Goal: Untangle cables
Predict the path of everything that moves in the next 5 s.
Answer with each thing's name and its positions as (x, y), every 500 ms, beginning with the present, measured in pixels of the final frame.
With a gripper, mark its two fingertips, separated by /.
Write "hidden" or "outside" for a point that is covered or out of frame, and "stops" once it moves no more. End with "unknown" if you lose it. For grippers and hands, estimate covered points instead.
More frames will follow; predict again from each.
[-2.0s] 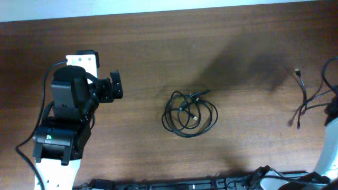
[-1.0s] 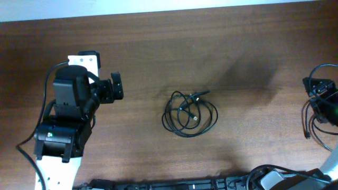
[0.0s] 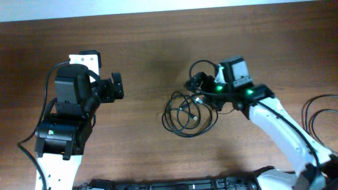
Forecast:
black cable 2: (189, 113) (189, 111) (190, 111) (190, 111) (189, 108) (199, 72) (213, 44) (236, 47) (256, 61) hidden (323, 55)
black cable 3: (191, 115) (191, 113) (192, 113) (192, 113) (194, 112) (193, 108) (193, 104) (200, 104) (201, 104) (203, 103) (203, 103)
robot's right gripper: (185, 84)/(202, 98) (191, 93)/(191, 93) (197, 89)/(207, 93) (190, 94)/(195, 96) (192, 85)/(193, 85) (191, 42)/(191, 42) outside outside outside outside outside

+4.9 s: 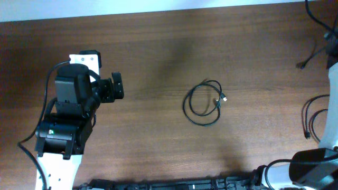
black cable 2: (323, 50) (324, 72) (319, 69) (318, 69) (322, 73) stops
black cable 3: (203, 103) (203, 103) (203, 103) (203, 103) (203, 103) (203, 103) (203, 103) (203, 103) (228, 87) (254, 71) (277, 68)
robot's right gripper: outside outside (327, 34)/outside outside (333, 57)/outside (251, 53)/(274, 47) (214, 91)/(227, 77) (204, 96)/(212, 85) (212, 85)/(213, 84) (256, 56)/(256, 56) (288, 62)/(310, 66)

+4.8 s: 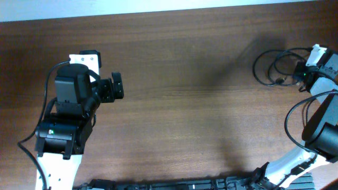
robot's right gripper: (304, 66)/(305, 66) (288, 50)/(315, 52) (236, 83)/(263, 78) (230, 85)/(255, 82) (230, 85)/(255, 82) (231, 85)/(256, 82) (229, 94)/(254, 89) (230, 100)/(256, 92) (237, 82)/(266, 73) (247, 86)/(277, 84) (244, 97)/(274, 94)

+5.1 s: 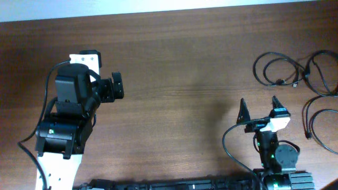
robot's left gripper: (86, 75)/(119, 74) (86, 75)/(119, 74) (86, 75)/(119, 74) (86, 75)/(119, 74) (90, 98)/(121, 97) (90, 107)/(119, 107) (95, 111)/(123, 112) stops

